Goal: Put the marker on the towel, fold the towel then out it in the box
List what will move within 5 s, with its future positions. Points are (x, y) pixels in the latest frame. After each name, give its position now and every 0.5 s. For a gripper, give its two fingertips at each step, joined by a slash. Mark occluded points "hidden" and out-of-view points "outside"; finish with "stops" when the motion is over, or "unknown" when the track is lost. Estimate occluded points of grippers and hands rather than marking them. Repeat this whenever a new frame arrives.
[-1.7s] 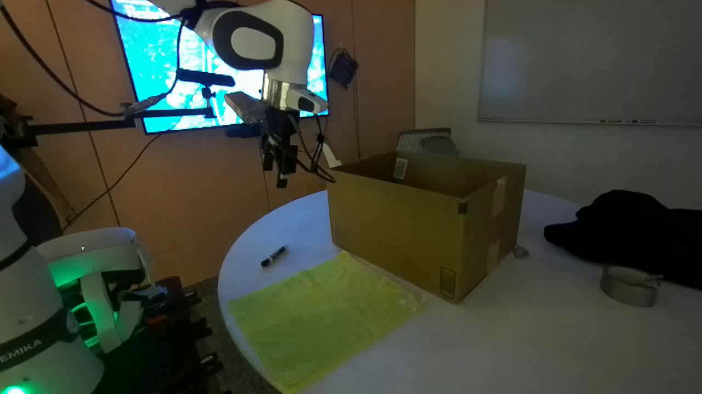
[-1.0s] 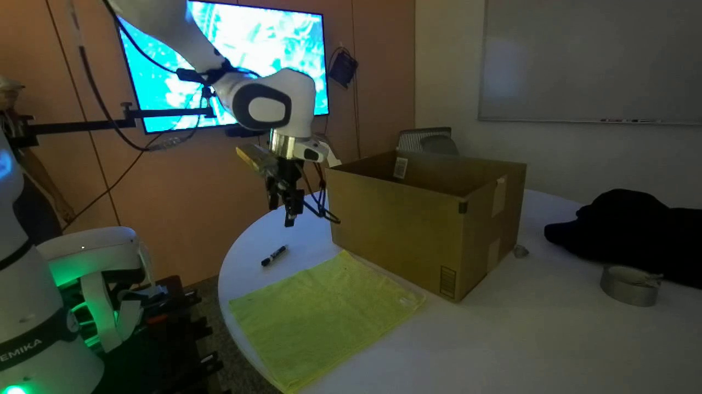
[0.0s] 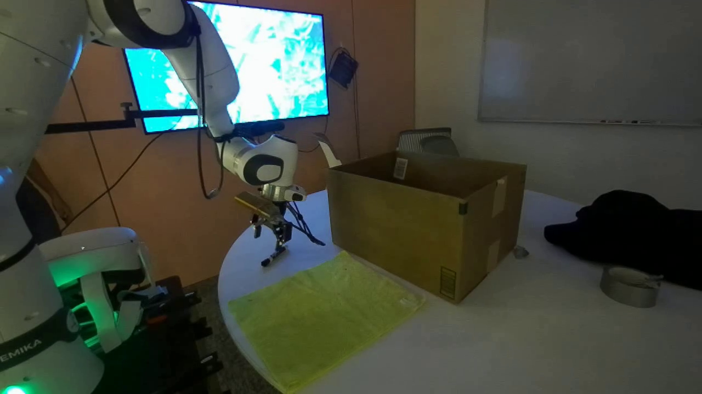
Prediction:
black and white marker: (274, 256) (274, 256) (280, 258) (286, 259) (295, 262) (316, 276) (334, 293) stops
gripper: (278, 249)/(258, 238) (285, 261)/(262, 253) (281, 259)/(269, 256) (283, 262)/(276, 260) (299, 266)/(293, 264) (323, 281)/(318, 277) (344, 301)/(341, 296) (344, 301)/(339, 293) (343, 278)/(330, 263) (321, 272)/(305, 257) (315, 286)/(299, 271)

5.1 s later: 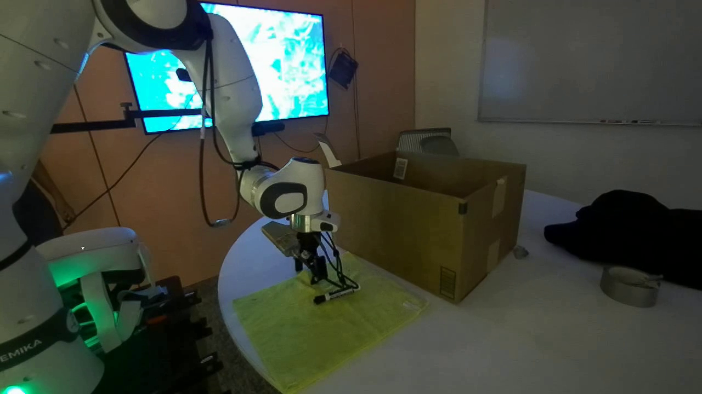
yellow towel: (326, 315) (324, 313) (326, 311) (331, 314) (333, 319) (334, 324) stops
gripper: (315, 287)/(299, 272) (313, 282)/(306, 275) (322, 274)/(321, 272) (342, 278)/(341, 276) (349, 303)/(349, 299) (351, 332)/(354, 327) (341, 323)/(349, 301) (317, 300)/(320, 273) (284, 307)/(284, 281) (274, 339)/(275, 310) (283, 350)/(283, 323)

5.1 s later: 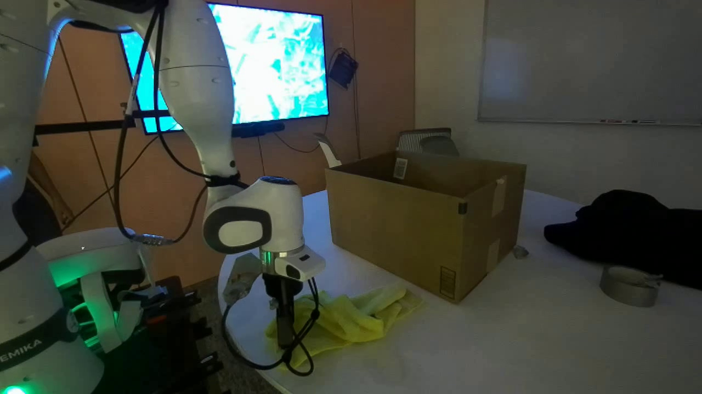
yellow towel: (340, 322) (345, 317) (349, 313) (359, 306) (379, 296) (396, 301) (400, 305) (408, 307) stops
gripper: (288, 351)/(287, 325) (293, 346)/(293, 335) (292, 329)/(292, 327) (317, 292)/(317, 289) (363, 263)/(362, 260) (384, 282)/(384, 280) (379, 290)/(378, 281) (389, 283)/(383, 263) (381, 268)/(366, 251) (386, 278)/(362, 263) (405, 307)/(378, 288)

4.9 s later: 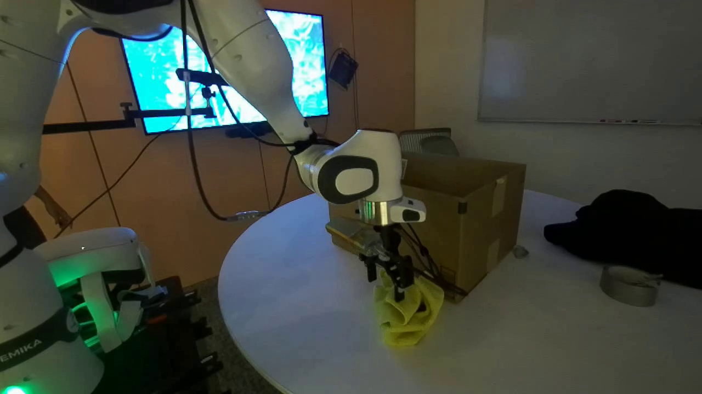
black and white marker: hidden hidden hidden hidden hidden hidden (425, 178) (424, 140) (424, 129) hidden hidden
yellow towel: (409, 309) (416, 311) (424, 309) (427, 307) (430, 289) (431, 241) (428, 191) (426, 152) (428, 140) hidden hidden
gripper: (399, 299)/(373, 281) (428, 322)/(398, 302) (439, 327)/(412, 311) (429, 326)/(420, 321) (433, 299)/(428, 296) (432, 231)/(428, 228) (422, 165)/(418, 164) (425, 125)/(422, 124) (416, 131)/(413, 130) (417, 169)/(410, 166) (424, 168)/(403, 161)

